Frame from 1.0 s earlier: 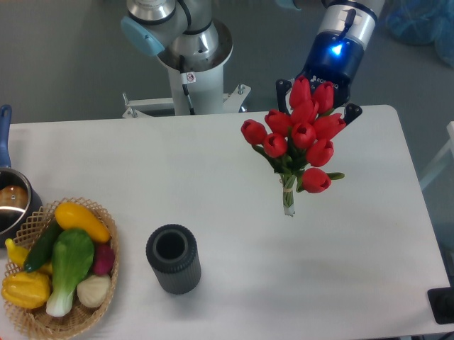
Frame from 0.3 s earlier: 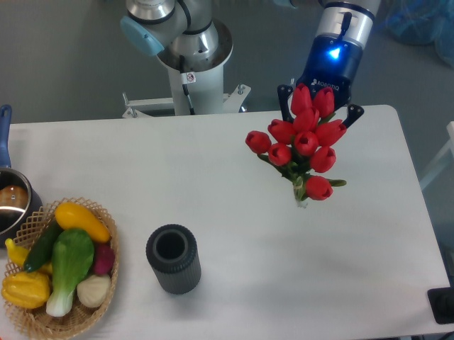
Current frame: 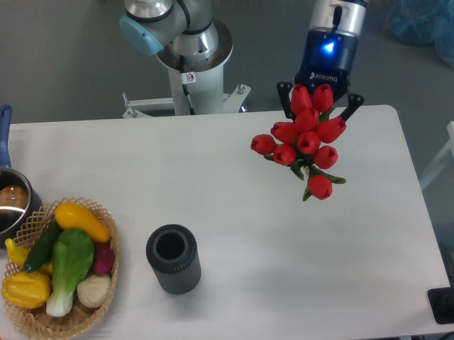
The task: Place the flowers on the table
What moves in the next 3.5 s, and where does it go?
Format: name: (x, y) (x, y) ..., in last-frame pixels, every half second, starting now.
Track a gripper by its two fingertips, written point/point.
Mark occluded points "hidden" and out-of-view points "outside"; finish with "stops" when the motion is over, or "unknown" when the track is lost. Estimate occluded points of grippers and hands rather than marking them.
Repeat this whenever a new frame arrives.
red tulip bouquet: (305, 140) (309, 148) (296, 174) (288, 185) (283, 192) (280, 197) (278, 198) (276, 199)
gripper: (317, 151)/(298, 147) (325, 138)/(308, 137) (309, 161)/(294, 158) (302, 172)/(289, 168) (299, 179)/(284, 175) (295, 184)/(281, 179) (293, 186)/(278, 181) (318, 184)/(281, 174)

